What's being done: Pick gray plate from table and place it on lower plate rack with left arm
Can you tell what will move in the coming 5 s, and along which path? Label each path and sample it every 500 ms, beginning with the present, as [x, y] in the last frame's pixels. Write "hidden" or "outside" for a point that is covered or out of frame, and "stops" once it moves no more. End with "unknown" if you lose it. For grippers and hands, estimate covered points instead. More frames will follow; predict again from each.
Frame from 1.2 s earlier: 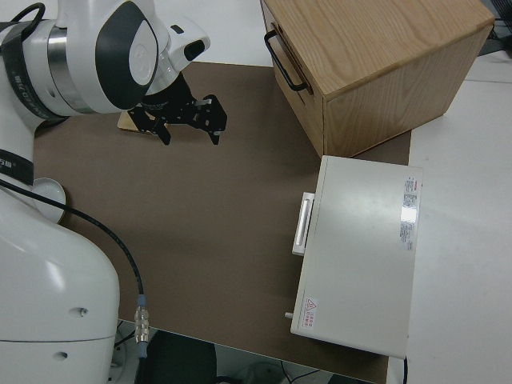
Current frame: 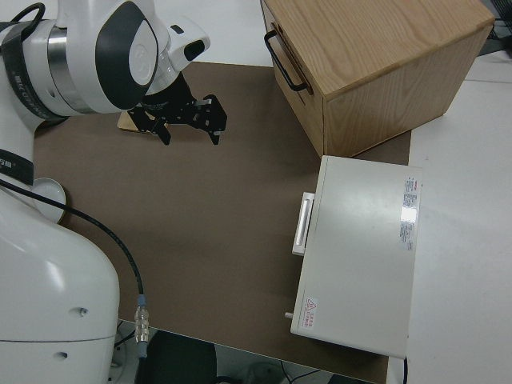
gray plate: [37, 203] [37, 203] [37, 203] [37, 203] [37, 203] [37, 203] [37, 203] [37, 203] [36, 196] [34, 189] hidden

